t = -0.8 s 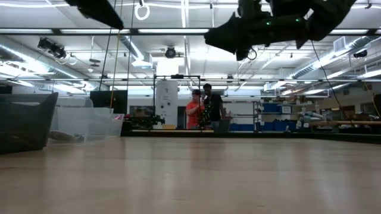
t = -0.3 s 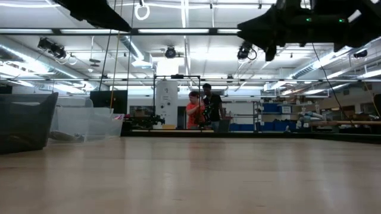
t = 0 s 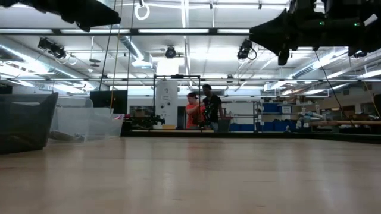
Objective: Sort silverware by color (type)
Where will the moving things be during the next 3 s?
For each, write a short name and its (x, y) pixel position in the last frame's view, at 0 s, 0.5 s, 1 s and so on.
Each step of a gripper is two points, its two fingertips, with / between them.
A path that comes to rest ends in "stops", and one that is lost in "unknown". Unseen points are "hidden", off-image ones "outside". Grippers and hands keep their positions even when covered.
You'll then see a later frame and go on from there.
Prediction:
robot's left gripper: (121, 20)/(119, 16) (103, 31)/(99, 25) (93, 35)/(85, 28) (92, 25)/(84, 17) stops
robot's right gripper: (249, 31)/(248, 38) (271, 18)/(268, 26) (275, 32)/(275, 38) (274, 35)/(274, 41) stops

